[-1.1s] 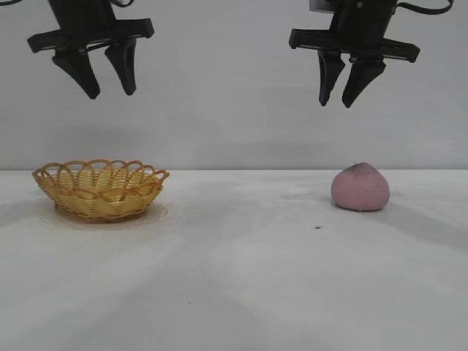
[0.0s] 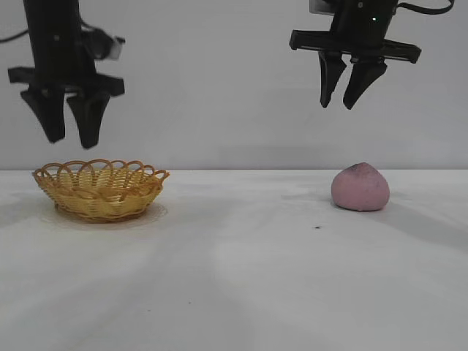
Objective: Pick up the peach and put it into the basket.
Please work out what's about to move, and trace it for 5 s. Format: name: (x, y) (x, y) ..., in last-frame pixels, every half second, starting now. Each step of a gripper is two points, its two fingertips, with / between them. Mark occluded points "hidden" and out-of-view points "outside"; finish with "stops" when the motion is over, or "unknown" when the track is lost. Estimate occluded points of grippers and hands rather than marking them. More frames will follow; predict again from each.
yellow wicker basket: (101, 190) (131, 195) (161, 199) (190, 204) (185, 215) stops
left gripper: (56, 140)/(89, 147) (72, 164)/(99, 162) (89, 187)/(108, 177) (105, 210)/(118, 192) (55, 192)/(104, 173) (0, 148)/(58, 134) outside outside outside outside outside
right gripper: (325, 107)/(349, 108) (326, 107)/(350, 109) (327, 108)/(352, 110) (328, 109)/(353, 110) (326, 108)/(351, 110) (326, 109)/(351, 111) (326, 111)/(351, 113) (325, 114)/(350, 115) (330, 119)/(355, 120) (344, 138)/(368, 138) (341, 167)/(355, 162)

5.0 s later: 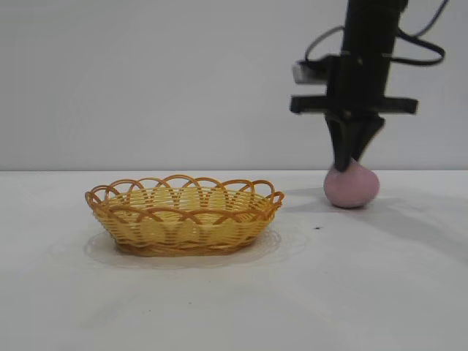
pink peach: (351, 184) (213, 112) (197, 190) (195, 203) stops
right gripper: (341, 170)/(354, 164) (211, 91)/(227, 84) (190, 165)/(209, 163) (177, 116)/(223, 123) (371, 122)/(415, 125) (407, 98)/(456, 103) outside outside outside outside outside

